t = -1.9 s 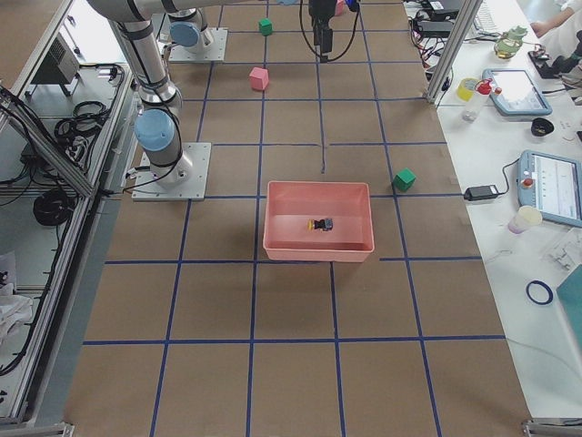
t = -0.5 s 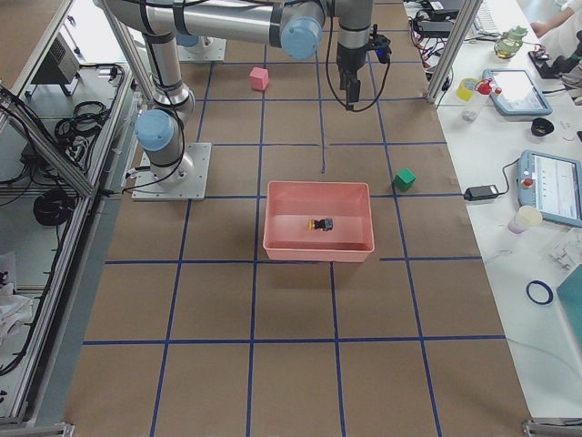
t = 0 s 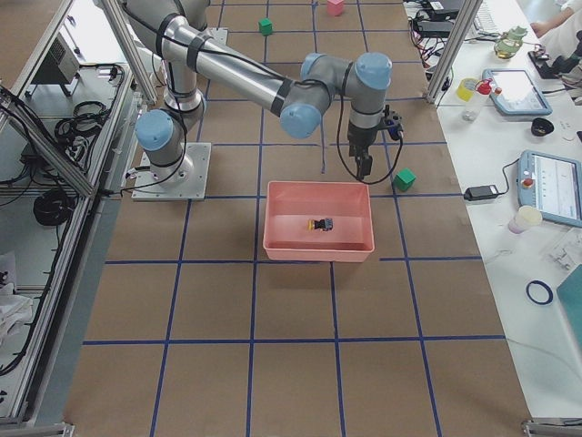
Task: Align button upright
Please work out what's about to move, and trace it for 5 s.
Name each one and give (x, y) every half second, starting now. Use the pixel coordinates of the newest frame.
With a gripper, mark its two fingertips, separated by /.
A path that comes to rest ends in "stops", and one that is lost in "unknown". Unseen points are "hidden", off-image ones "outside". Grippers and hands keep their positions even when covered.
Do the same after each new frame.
robot's right gripper: (353, 152)/(360, 174) (336, 194)/(341, 218) (332, 200)/(336, 223) (329, 201)/(333, 224) (328, 203)/(331, 226) (331, 207)/(334, 230) (330, 209)/(333, 231) (329, 209)/(333, 232) (325, 210)/(328, 232) (323, 210)/(326, 232) (323, 216)/(325, 228)

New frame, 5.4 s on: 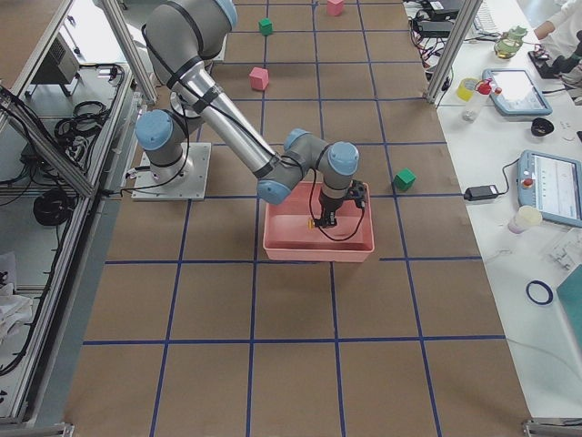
black push button with yellow cap: (321, 223) (326, 218) (333, 207) (337, 166) (341, 118) (334, 104) (327, 93) (322, 89) (321, 91) stops
robot's right gripper: (324, 217)/(326, 227) (328, 216)/(330, 225) (338, 196)/(340, 206) (347, 145)/(350, 154) (344, 106)/(346, 113) (337, 86)/(337, 93) (327, 81)/(328, 88) (326, 85)/(327, 91) stops

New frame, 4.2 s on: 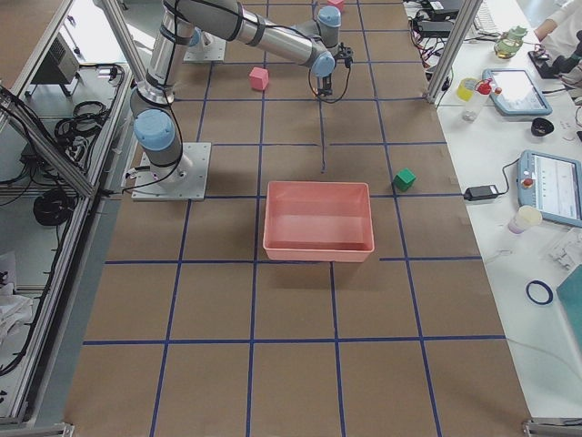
robot's right gripper: (325, 87)/(326, 94) (324, 89)/(325, 95) (324, 89)/(325, 95) (322, 89)/(323, 96) (323, 83)/(324, 93) (326, 68)/(328, 82) (325, 58)/(328, 76) (323, 53)/(329, 71) (323, 53)/(328, 72) (324, 52)/(329, 70) (323, 47)/(328, 65)

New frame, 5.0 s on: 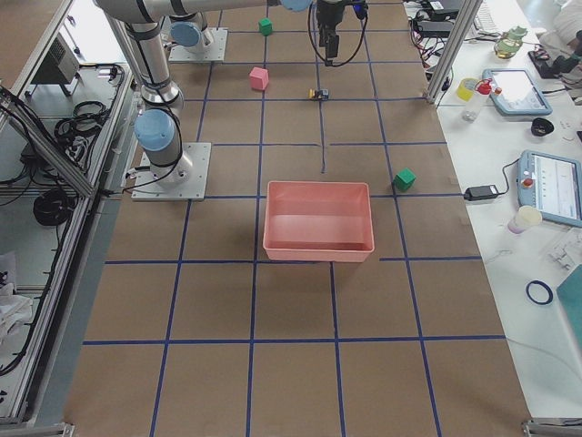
robot's left gripper: outside outside outside outside outside outside outside (328, 4)/(331, 17) (324, 40)/(327, 53) (319, 67)/(322, 80) (315, 80)/(317, 94)

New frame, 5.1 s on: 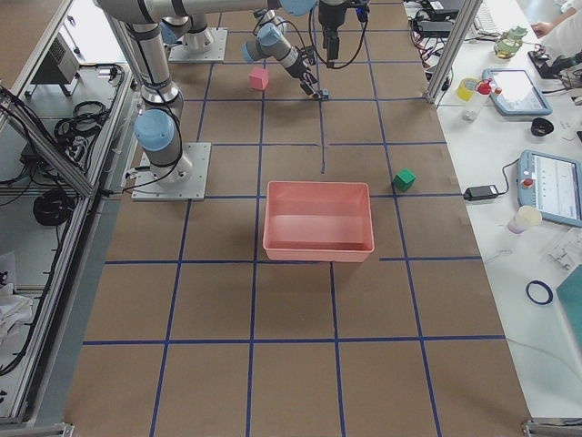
black push button with yellow cap: (319, 94) (319, 94) (319, 94) (322, 91) (332, 81) (340, 73) (336, 77) (332, 81) (328, 84) stops
robot's left gripper: (315, 82)/(317, 96) (312, 85)/(314, 96) (314, 89)/(315, 99) (317, 91)/(317, 96) (332, 80)/(333, 85) (336, 69)/(340, 72) (332, 72)/(339, 73) (329, 76)/(337, 76) (323, 85)/(331, 86) (320, 88)/(332, 89) (325, 71)/(345, 73)

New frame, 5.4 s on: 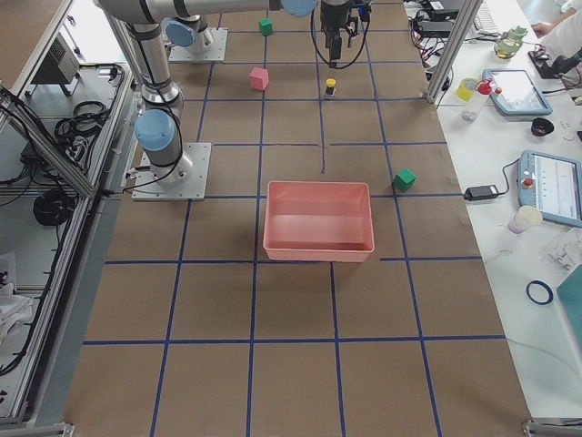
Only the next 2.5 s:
robot's left gripper: (328, 40)/(347, 44) (320, 10)/(337, 14) outside outside outside outside

